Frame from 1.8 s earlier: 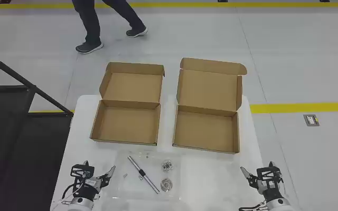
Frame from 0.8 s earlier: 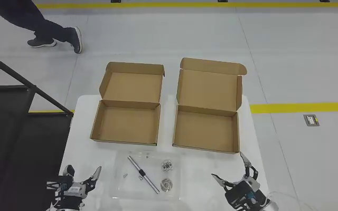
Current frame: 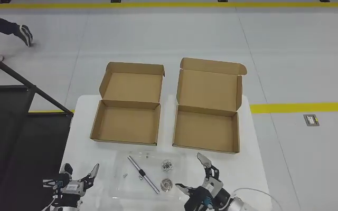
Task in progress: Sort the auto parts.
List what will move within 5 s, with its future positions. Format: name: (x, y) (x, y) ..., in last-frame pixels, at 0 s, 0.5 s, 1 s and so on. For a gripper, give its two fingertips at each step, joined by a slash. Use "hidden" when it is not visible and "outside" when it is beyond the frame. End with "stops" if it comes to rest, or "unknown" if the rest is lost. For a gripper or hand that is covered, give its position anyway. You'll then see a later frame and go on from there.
round silver metal hub: (167, 166) (167, 166) hidden (167, 166) (167, 166) (167, 166) (167, 166) (167, 166) (174, 147) (181, 129) (188, 110)
robot's left gripper: (65, 165)/(100, 165) (57, 168)/(92, 165) stops
robot's right gripper: (175, 186)/(201, 152) (148, 187)/(168, 150) (146, 194)/(159, 157) (151, 188)/(166, 157) (154, 186)/(170, 157) (154, 186)/(170, 158) (156, 182)/(172, 155) (157, 172)/(164, 161) (147, 170)/(154, 156) (153, 136)/(164, 126) (179, 109)/(191, 106)

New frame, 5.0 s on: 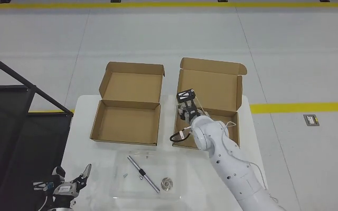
round silver metal hub: (188, 110) (192, 117) (194, 122) stops
round metal impeller: (166, 185) (166, 185) (166, 185) (166, 185) (166, 185) hidden (166, 185) hidden (163, 177) (172, 153) (198, 123)
robot's right gripper: (179, 109)/(191, 106) (188, 121)/(198, 118) (181, 124)/(206, 117) (170, 141)/(196, 124) (158, 182)/(175, 151) (157, 188)/(169, 160) (161, 189)/(170, 169) (164, 188)/(169, 176) (164, 183)/(166, 179) (159, 158)/(162, 153) (194, 124)/(198, 122)

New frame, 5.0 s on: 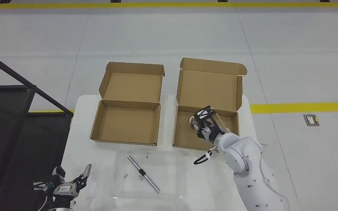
round metal impeller: (198, 123) (211, 131) stops
robot's left gripper: (57, 168)/(92, 165) (57, 168)/(92, 165) (57, 168)/(92, 165) (58, 167)/(93, 165) (67, 154)/(105, 170) (96, 147)/(120, 179) (105, 146)/(120, 180) (131, 146)/(122, 179) (136, 151)/(122, 181) (151, 159)/(129, 182) (156, 161)/(136, 181)
robot's right gripper: (194, 124)/(198, 122) (207, 131)/(211, 130) (208, 132)/(212, 131) (199, 133)/(221, 126) (181, 155)/(204, 128) (185, 184)/(201, 146) (183, 185)/(199, 146) outside/(185, 171) outside/(186, 174) stops

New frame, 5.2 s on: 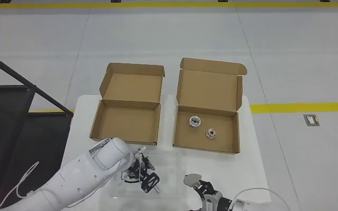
metal shaft with black band: (144, 175) (144, 175) (144, 175) (144, 175) (144, 175) (144, 174) (144, 164) (137, 148) (128, 134) (126, 124) (129, 121)
robot's left gripper: (155, 164)/(138, 181) (153, 166)/(139, 180) (149, 168)/(138, 179) (149, 168)/(139, 179) (148, 169)/(139, 179) (145, 172)/(141, 176) (148, 163)/(147, 164) (130, 139)/(129, 140) (127, 133)/(127, 134) (125, 122)/(125, 123) (130, 121)/(129, 122)

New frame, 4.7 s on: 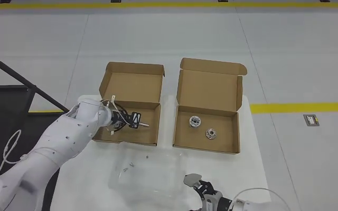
robot's left gripper: (127, 120)/(127, 121) (131, 120)/(129, 125) (133, 103)/(126, 124) (145, 111)/(129, 137) (149, 126)/(129, 152) (150, 133)/(131, 160) (152, 147)/(134, 176) (146, 149)/(129, 179) (138, 156)/(126, 173) (139, 156)/(130, 167) (138, 157)/(132, 165)

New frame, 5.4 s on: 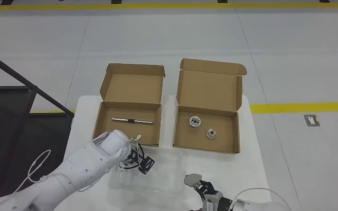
robot's left gripper: (135, 160)/(135, 160) (138, 159)/(138, 159) (128, 144)/(128, 144) (114, 132)/(114, 132) (118, 129)/(118, 130) (122, 127)/(122, 134) (123, 120)/(123, 127) (131, 130)/(131, 130) (128, 167)/(126, 169) (144, 156)/(123, 185) (143, 153)/(126, 184)

